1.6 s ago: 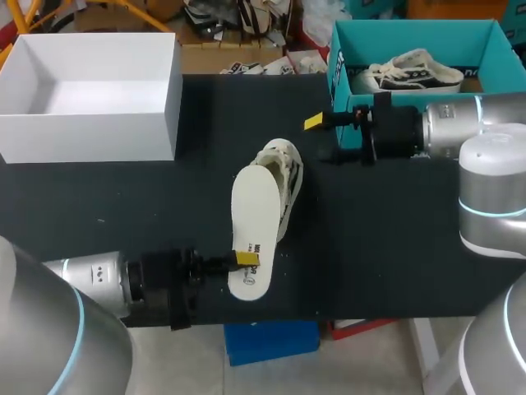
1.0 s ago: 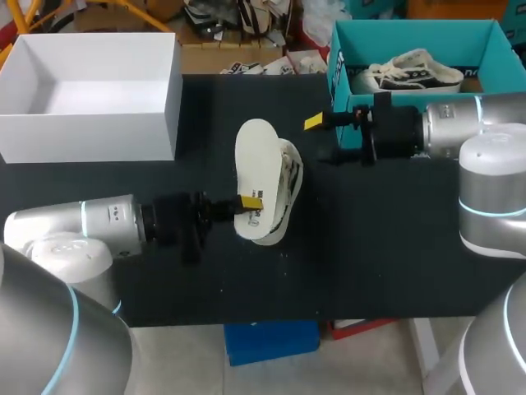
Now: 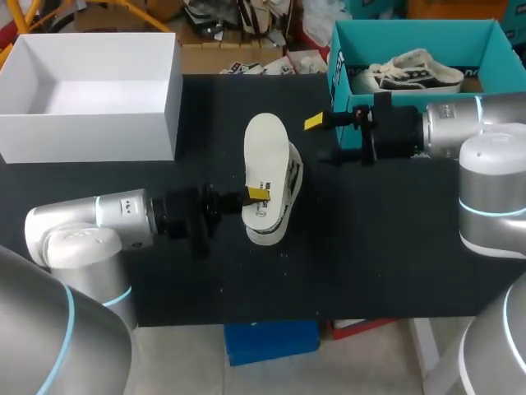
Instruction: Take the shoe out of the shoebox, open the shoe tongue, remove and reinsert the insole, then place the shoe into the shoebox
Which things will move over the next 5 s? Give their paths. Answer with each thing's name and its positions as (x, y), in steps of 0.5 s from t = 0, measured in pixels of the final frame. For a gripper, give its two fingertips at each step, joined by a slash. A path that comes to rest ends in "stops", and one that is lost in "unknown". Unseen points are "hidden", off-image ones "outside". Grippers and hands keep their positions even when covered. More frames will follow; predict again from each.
robot's left gripper: (268, 197)/(268, 199) (268, 197)/(268, 199) (267, 197)/(267, 199) (268, 197)/(268, 199) (268, 197)/(268, 199) (263, 198)/(254, 214) (257, 197)/(231, 212) (266, 202)/(231, 213) (284, 189)/(242, 198) (287, 186)/(240, 190) (286, 185)/(238, 186)
robot's right gripper: (304, 127)/(313, 154) (291, 135)/(297, 159) (267, 148)/(274, 172) (259, 155)/(265, 172) (263, 161)/(263, 162) stops

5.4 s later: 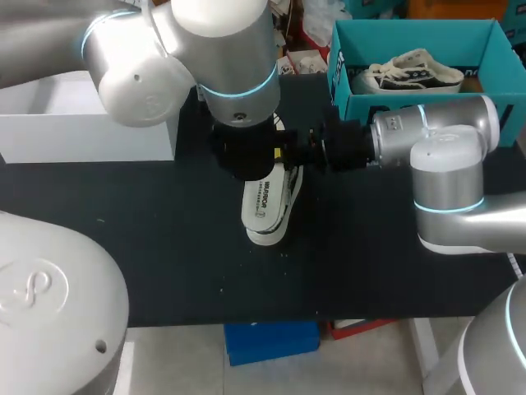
robot's left gripper: (286, 166)/(239, 169) (283, 134)/(238, 137) (282, 110)/(238, 116) (279, 96)/(237, 102) (284, 100)/(241, 106) (286, 124)/(242, 130) (286, 160)/(239, 164) (280, 185)/(232, 189) (279, 174)/(234, 185) (254, 172)/(219, 190) (238, 174)/(220, 200)

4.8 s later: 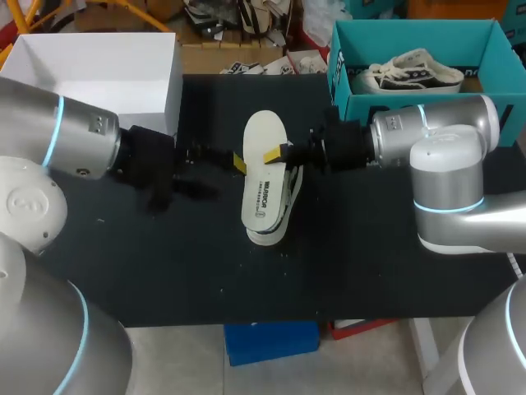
white insole: (265, 170) (265, 170) (265, 170) (265, 170) (265, 170) (265, 170) (265, 170) (264, 174) (263, 177) (257, 189) (243, 215)
robot's left gripper: (245, 172)/(220, 193) (229, 170)/(221, 198) (231, 166)/(230, 192) (248, 166)/(247, 178) (265, 160)/(265, 170) (264, 170)/(265, 176) (267, 169)/(268, 175) (270, 172)/(270, 174) (271, 174)/(271, 176) (261, 188)/(261, 190) (249, 217)/(249, 220)
robot's right gripper: (263, 160)/(263, 161) (263, 160)/(263, 161) (263, 160)/(263, 161) (263, 160)/(263, 161) (263, 160)/(263, 161) (263, 160)/(264, 162) (263, 160)/(263, 161) (263, 160)/(264, 162) (264, 156)/(266, 161) (285, 141)/(300, 163) (312, 152)/(333, 176)

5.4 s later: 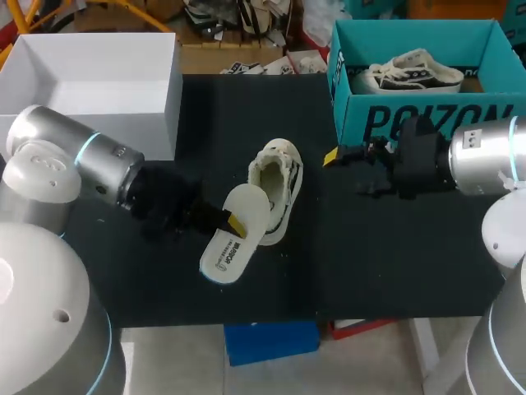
white insole: (237, 234) (235, 233) (241, 226) (249, 218) (257, 210) (261, 202) (265, 195) (263, 197) (263, 197) stops
robot's left gripper: (244, 235)/(243, 238) (242, 237)/(240, 239) (245, 230)/(242, 232) (255, 225)/(253, 227) (261, 215)/(258, 217) (266, 208)/(264, 209) (270, 201)/(267, 202) (280, 194)/(260, 207) (269, 208)/(255, 216) (259, 215)/(256, 217) (264, 209)/(261, 211)

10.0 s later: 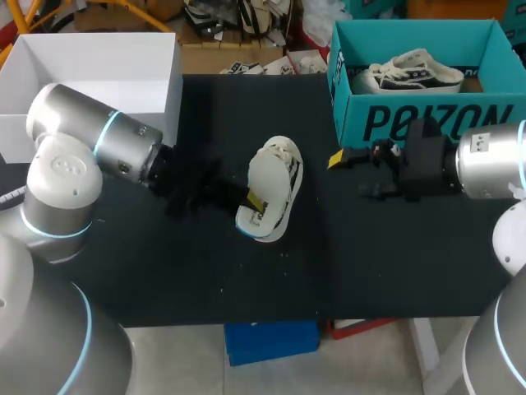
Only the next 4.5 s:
white insole: (265, 194) (265, 194) (270, 194) (273, 199) (272, 192) (274, 189) (278, 189) stops
robot's left gripper: (262, 210)/(260, 213) (261, 213)/(260, 216) (263, 219)/(263, 221) (265, 225)/(265, 227) (264, 217)/(264, 219) (267, 213)/(267, 215) (272, 215)/(272, 217) (266, 200)/(270, 215) (262, 189)/(268, 205) (274, 186)/(277, 193)
robot's right gripper: (331, 164)/(354, 189) (329, 157)/(351, 182) (318, 161)/(337, 186) (309, 165)/(322, 185) (290, 174)/(299, 190) (283, 184)/(291, 199) (281, 187)/(284, 193) (282, 191)/(283, 192) stops

